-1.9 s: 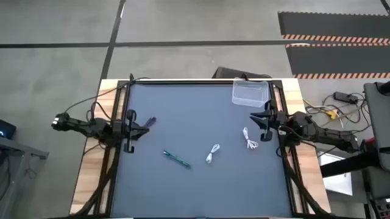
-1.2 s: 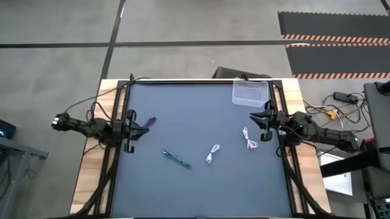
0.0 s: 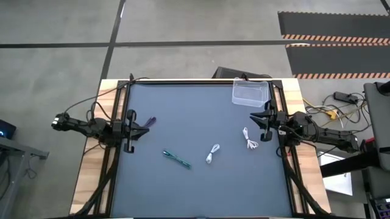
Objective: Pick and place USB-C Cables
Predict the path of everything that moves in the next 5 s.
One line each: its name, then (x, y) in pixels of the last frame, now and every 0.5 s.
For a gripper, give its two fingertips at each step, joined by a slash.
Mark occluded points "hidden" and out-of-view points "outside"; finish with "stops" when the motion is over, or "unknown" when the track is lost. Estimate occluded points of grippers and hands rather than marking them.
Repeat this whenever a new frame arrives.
robot's left gripper: (149, 130)/(149, 130) (149, 130)/(149, 130) (149, 130)/(149, 130) (137, 122)/(137, 122) (128, 116)/(128, 116) stops
robot's right gripper: (247, 118)/(247, 116) (247, 115)/(248, 114) (248, 114)/(248, 113) (251, 113)/(250, 112) (250, 113)/(249, 111) (238, 116)/(238, 114) (216, 129)/(215, 127) (209, 143)/(209, 141) (211, 150)/(210, 148) (209, 153)/(208, 151) (213, 155)/(210, 149)

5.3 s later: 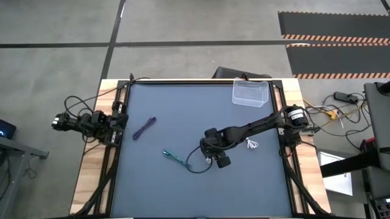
small white coiled cable: (213, 153) hidden (212, 151) (217, 122) (228, 97) (242, 85) (247, 84) (247, 85) (246, 86) (244, 89) (244, 91)
robot's right gripper: (213, 155)/(210, 149) (212, 155)/(211, 152) (213, 152)/(212, 151) (218, 129)/(217, 128) (235, 97)/(235, 96) (246, 86)/(247, 85) (250, 85)/(250, 85) (250, 85)/(250, 85) (250, 87)/(250, 86) (246, 90)/(247, 90) (246, 92)/(246, 91)

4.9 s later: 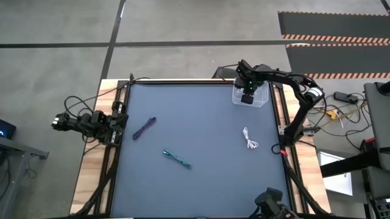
robot's right gripper: (246, 92)/(246, 91) (247, 92)/(247, 91) (246, 92)/(247, 91) (247, 95)/(247, 94) (247, 94)/(248, 93) (247, 94)/(248, 93) (245, 90)/(247, 88) (240, 86)/(242, 83) (233, 103)/(234, 100) (229, 117)/(230, 113) (231, 120)/(232, 117)

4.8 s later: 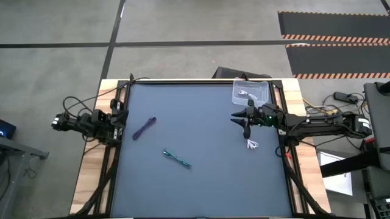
robot's left gripper: (129, 112)/(129, 112) (134, 114)/(134, 114) (136, 115)/(136, 115) (137, 115)/(137, 115) (136, 115)/(136, 115) (136, 115)/(136, 115) (146, 119)/(146, 119) (161, 123)/(161, 123) (178, 138)/(178, 138) (179, 156)/(179, 156) (177, 156)/(176, 161)
robot's right gripper: (230, 119)/(231, 115) (233, 120)/(234, 117) (235, 121)/(235, 117) (237, 120)/(237, 117) stops

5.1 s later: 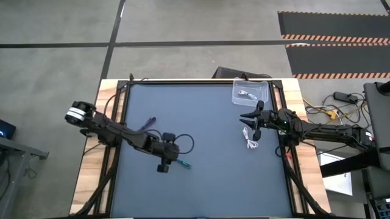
green coiled cable: (177, 159) (177, 159) (178, 158) (187, 153) (198, 148) (200, 143) (202, 143) stops
robot's left gripper: (178, 154)/(177, 160) (178, 154)/(176, 161) (177, 157)/(177, 158) (186, 151)/(186, 152) (199, 146)/(199, 147) (200, 141)/(200, 142) (203, 142)/(203, 143) stops
robot's right gripper: (240, 119)/(240, 116) (240, 119)/(240, 116) (240, 120)/(240, 117) (240, 120)/(240, 117) (240, 121)/(240, 118) (241, 122)/(241, 119) (242, 124)/(242, 120) (236, 126)/(236, 123) (228, 132)/(228, 128) (219, 136)/(219, 133) (217, 137)/(216, 130)

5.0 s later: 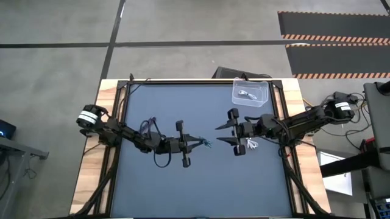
green coiled cable: (204, 142) (204, 139) (201, 137) (199, 135) (199, 135) (198, 135) (198, 136) (198, 135) (199, 133) stops
robot's left gripper: (204, 140)/(204, 141) (204, 137)/(204, 137) (203, 134)/(203, 134) (203, 133)/(203, 134) (203, 134)/(203, 134) (203, 133)/(204, 136) (203, 132)/(203, 135) (203, 133)/(203, 134) (202, 131)/(203, 132) stops
robot's right gripper: (217, 137)/(216, 129) (210, 136)/(209, 127) (204, 136)/(203, 128) (203, 132)/(203, 132) (202, 133)/(202, 133) (202, 133)/(202, 132) (202, 134)/(201, 134) (202, 138)/(201, 131) (199, 137)/(198, 128) (197, 132)/(197, 131) (197, 131)/(197, 131)

